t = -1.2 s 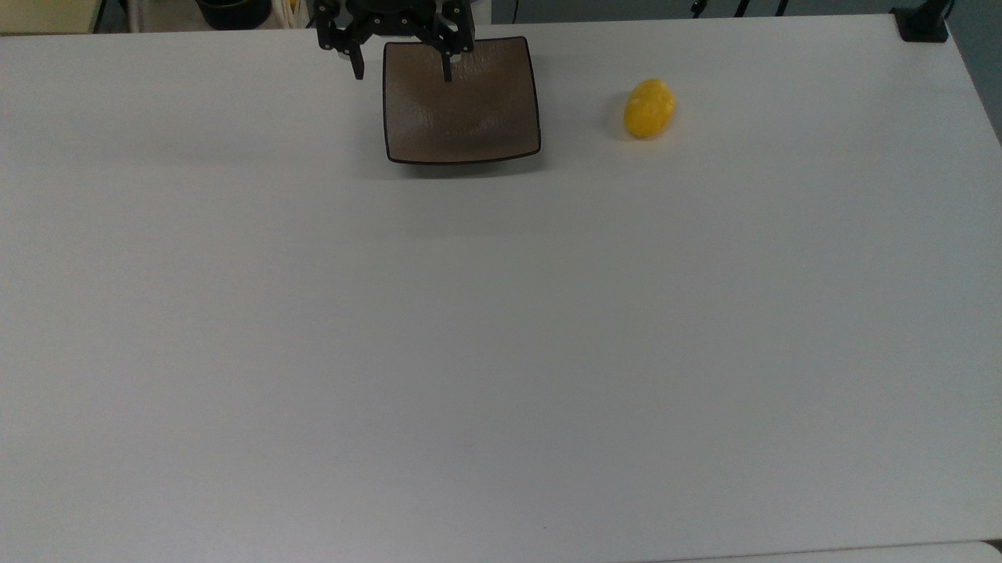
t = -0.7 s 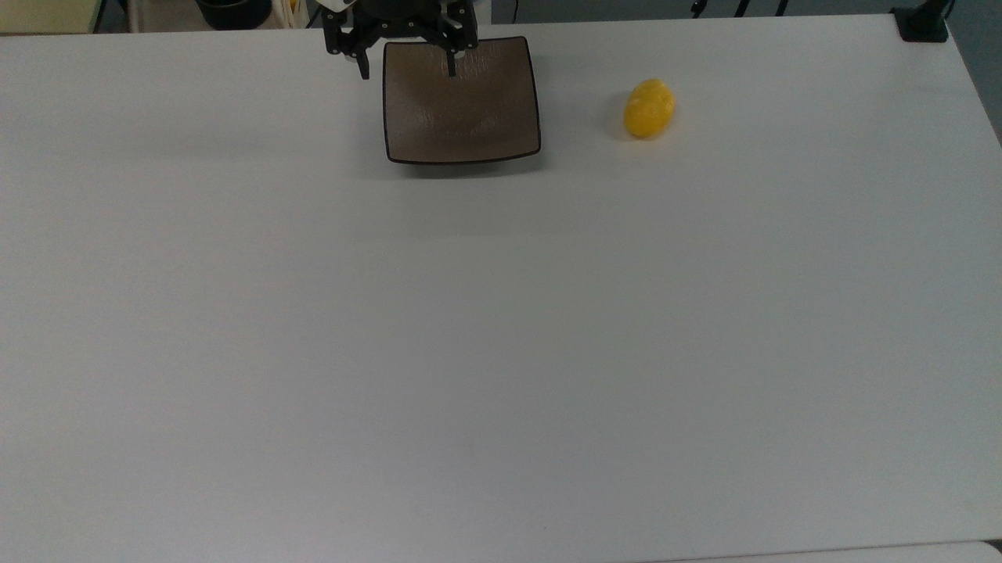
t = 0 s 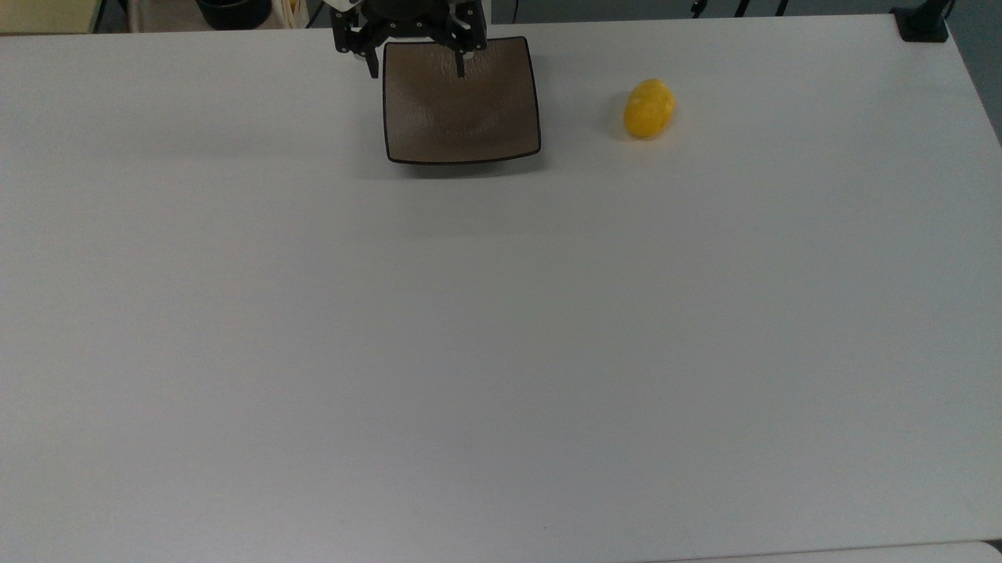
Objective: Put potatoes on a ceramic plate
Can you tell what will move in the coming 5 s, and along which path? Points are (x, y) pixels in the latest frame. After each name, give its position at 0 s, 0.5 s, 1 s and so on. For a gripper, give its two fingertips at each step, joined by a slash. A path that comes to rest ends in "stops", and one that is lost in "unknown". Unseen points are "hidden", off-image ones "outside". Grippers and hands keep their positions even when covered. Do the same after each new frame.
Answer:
yellow potato: (650, 109) (650, 109) (650, 109) (650, 109) (650, 109) (650, 109) (650, 110) (651, 112) (633, 107) (576, 86) (495, 96)
gripper: (381, 72)/(459, 71) (480, 67)/(556, 63) (563, 52)/(635, 46) (615, 55)/(681, 65) (628, 75)/(690, 92) (630, 87)/(688, 107) (629, 96)/(685, 116) (635, 102)/(675, 117) (617, 100)/(659, 113) (554, 78)/(600, 84) (491, 73)/(544, 80)

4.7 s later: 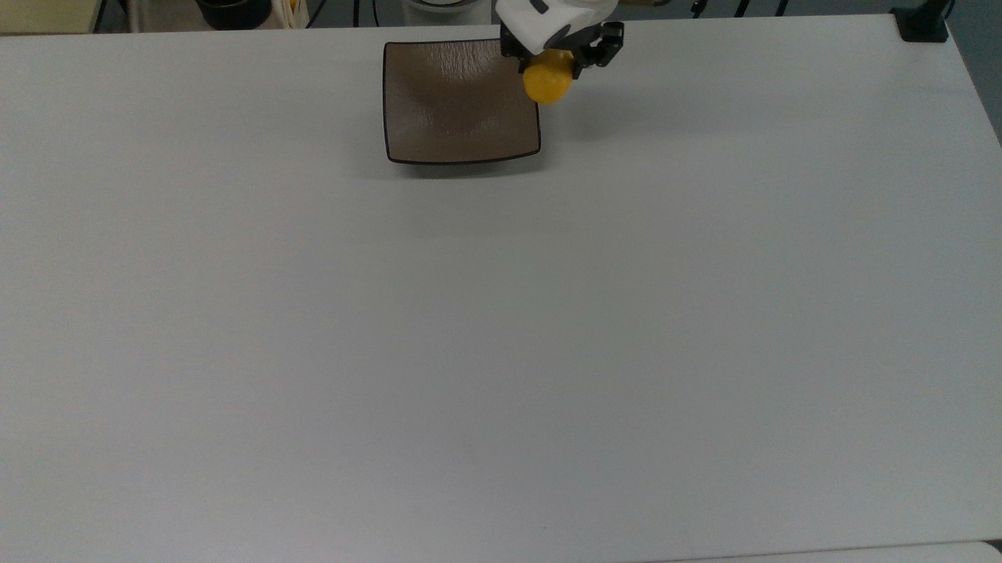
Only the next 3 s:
yellow potato: (548, 75) (471, 105) (476, 113) (467, 105) (455, 93) (464, 101) (468, 103)
gripper: (523, 66)/(570, 72) (482, 86)/(548, 96) (471, 92)/(538, 103) (441, 76)/(513, 75) (365, 45)/(446, 45) (375, 49)/(456, 46) (375, 60)/(457, 58)

